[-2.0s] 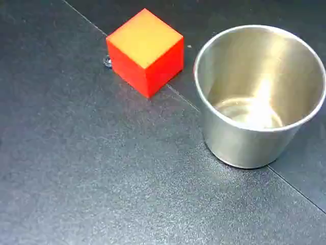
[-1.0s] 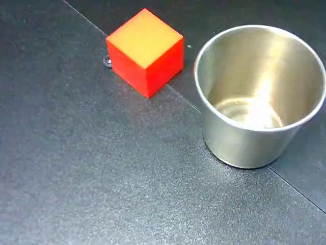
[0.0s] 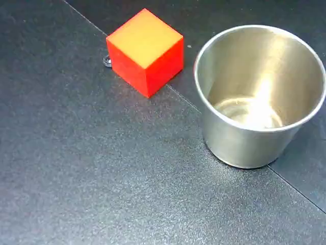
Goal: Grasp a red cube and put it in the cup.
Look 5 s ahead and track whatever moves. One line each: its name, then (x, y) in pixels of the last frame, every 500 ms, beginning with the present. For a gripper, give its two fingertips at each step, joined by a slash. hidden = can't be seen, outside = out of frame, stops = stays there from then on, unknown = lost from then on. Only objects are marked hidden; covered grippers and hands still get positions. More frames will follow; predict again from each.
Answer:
green gripper: outside outside outside outside (108, 27)/(179, 0) (111, 46)/(181, 5) (89, 63)/(164, 16) (85, 83)/(160, 35) (98, 98)/(168, 46) (127, 84)/(172, 44) outside

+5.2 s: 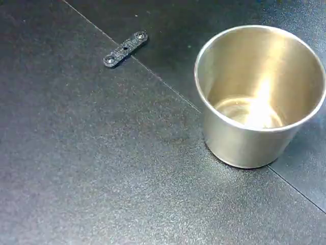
red cube: hidden hidden hidden (288, 10) (285, 35) (281, 46) (278, 48) (266, 65) (243, 101) stops
steel cup: (257, 96) (257, 96) (257, 96) (257, 96) (257, 96) (257, 96) (257, 96) (253, 96) (245, 95) stops
green gripper: outside outside outside (281, 31)/(299, 9) (276, 76)/(293, 35) (270, 95)/(289, 47) (263, 97)/(284, 49) (262, 102)/(285, 48) (259, 114)/(285, 46) outside outside

